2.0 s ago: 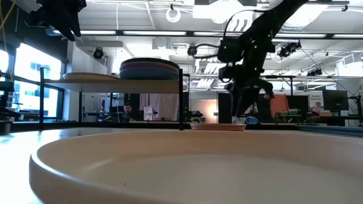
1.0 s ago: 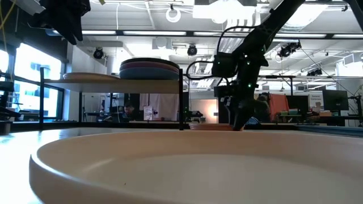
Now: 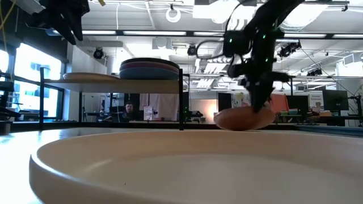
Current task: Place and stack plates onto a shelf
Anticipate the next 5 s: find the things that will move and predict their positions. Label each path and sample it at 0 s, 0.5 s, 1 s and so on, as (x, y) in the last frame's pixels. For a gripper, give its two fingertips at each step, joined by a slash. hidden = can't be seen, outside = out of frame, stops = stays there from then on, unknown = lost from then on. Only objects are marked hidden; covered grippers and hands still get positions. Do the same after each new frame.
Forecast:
orange plate: (244, 118) (256, 97) (222, 73) (188, 48) (154, 23) (137, 25) (138, 28) (137, 28) (132, 27) (128, 27) (124, 29)
robot's left gripper: (76, 44)/(81, 41) (73, 43)/(80, 40) (66, 38)/(73, 32) (66, 46)/(73, 41) (80, 43)/(88, 37) (92, 40)/(101, 33) (97, 49)/(106, 42) (100, 49)/(103, 47) (104, 51)/(104, 51) (102, 51)/(102, 51) (97, 42)/(97, 42)
robot's right gripper: (254, 113)/(254, 113) (265, 86)/(265, 86) (284, 65)/(284, 65) (260, 11)/(260, 11) outside (163, 4)/(163, 4) (164, 7)/(164, 7) (164, 8)/(164, 8) (164, 5)/(163, 6) outside/(173, 4) (199, 6)/(194, 10)

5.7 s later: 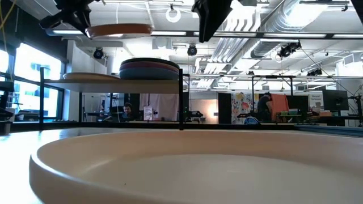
orange plate: (119, 31) (101, 36) (94, 55) (94, 65) (95, 69) (95, 72) stops
robot's left gripper: (93, 39)/(93, 39) (71, 31)/(71, 31) (68, 46)/(68, 46) (71, 56)/(72, 56) (73, 60)/(74, 60) (69, 60)/(75, 61) (76, 60)/(81, 60) (74, 59)/(79, 59) (76, 59)/(81, 59) (61, 66)/(66, 66) (68, 69)/(73, 69)
robot's right gripper: (205, 41)/(202, 42) (205, 49)/(203, 50) (209, 52)/(206, 53) (209, 51)/(206, 53) (212, 52)/(209, 53) stops

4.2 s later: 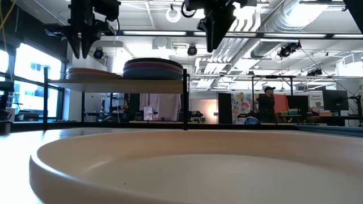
robot's left gripper: (78, 58)/(84, 58) (59, 66)/(65, 67) (68, 69)/(74, 69) (68, 66)/(74, 66) (73, 63)/(78, 63) (75, 68)/(80, 68) (80, 61)/(85, 61) (84, 40)/(88, 38) (74, 33)/(77, 30) (74, 24)/(75, 18) (82, 13)/(83, 6)
robot's right gripper: (214, 49)/(210, 52) (213, 49)/(210, 51) (213, 49)/(209, 52) (212, 49)/(209, 52) (209, 49)/(206, 51) (209, 49)/(206, 51) (212, 49)/(209, 51) (224, 44)/(221, 48) (241, 19)/(237, 27) outside outside

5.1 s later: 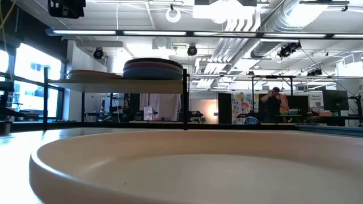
grey-green plate: (352, 133) (352, 133) (352, 133) (352, 133) (352, 133) (353, 128) (359, 102) (282, 52) (225, 42) (210, 40) (204, 40)
robot's left gripper: (82, 16)/(83, 8) (83, 20)/(85, 13) (86, 22)/(88, 16) (90, 25)/(92, 19) (92, 26)/(94, 20) (99, 25)/(102, 19) (111, 22)/(115, 17) (112, 25)/(118, 17) (143, 25)/(151, 14) (155, 35)/(163, 25) (159, 38)/(168, 29)
robot's right gripper: outside (362, 36)/(338, 41) outside outside outside outside (350, 91)/(350, 91) (267, 33)/(267, 33) (229, 25)/(229, 25) (227, 31)/(227, 31) (222, 30)/(222, 30)

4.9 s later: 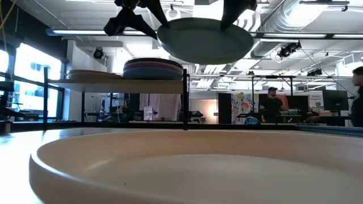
grey-green plate: (205, 41) (197, 38) (197, 30) (182, 27) (149, 29) (117, 31) (97, 43) (97, 58) (96, 63) stops
robot's left gripper: (159, 38)/(167, 29) (161, 37)/(166, 31) (162, 34)/(164, 32) (148, 31)/(149, 29) (111, 27)/(112, 26) (88, 23)/(90, 22) (73, 34)/(75, 33) (75, 47)/(77, 47) (76, 54)/(78, 53) (75, 56)/(80, 56) (75, 60)/(83, 60)
robot's right gripper: (222, 30)/(222, 30) (216, 27)/(216, 27) (217, 26)/(217, 26) (210, 22)/(213, 26) (204, 22)/(208, 26) (204, 23)/(208, 27) (210, 33)/(212, 35) (213, 36)/(215, 37) (217, 37)/(219, 39) stops

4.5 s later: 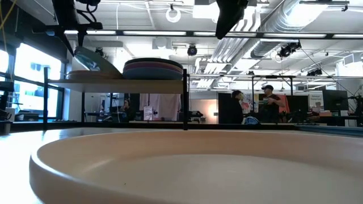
grey-green plate: (99, 63) (98, 65) (97, 67) (96, 69) (96, 72) stops
robot's left gripper: (75, 56)/(80, 56) (75, 60)/(83, 60) (72, 58)/(80, 57) (74, 59)/(83, 58) (73, 60)/(82, 59) (72, 64)/(81, 63) (74, 69)/(82, 68) (73, 55)/(81, 53) (83, 39)/(89, 34) (63, 23)/(67, 14) (50, 18)/(52, 9)
robot's right gripper: (217, 37)/(219, 39) (217, 37)/(219, 39) (217, 37)/(219, 39) (217, 36)/(219, 39) (219, 36)/(221, 39) (221, 31)/(222, 35) (221, 31)/(222, 35) (229, 27)/(229, 33) outside/(228, 8) (232, 29)/(232, 42) (231, 77)/(227, 83)

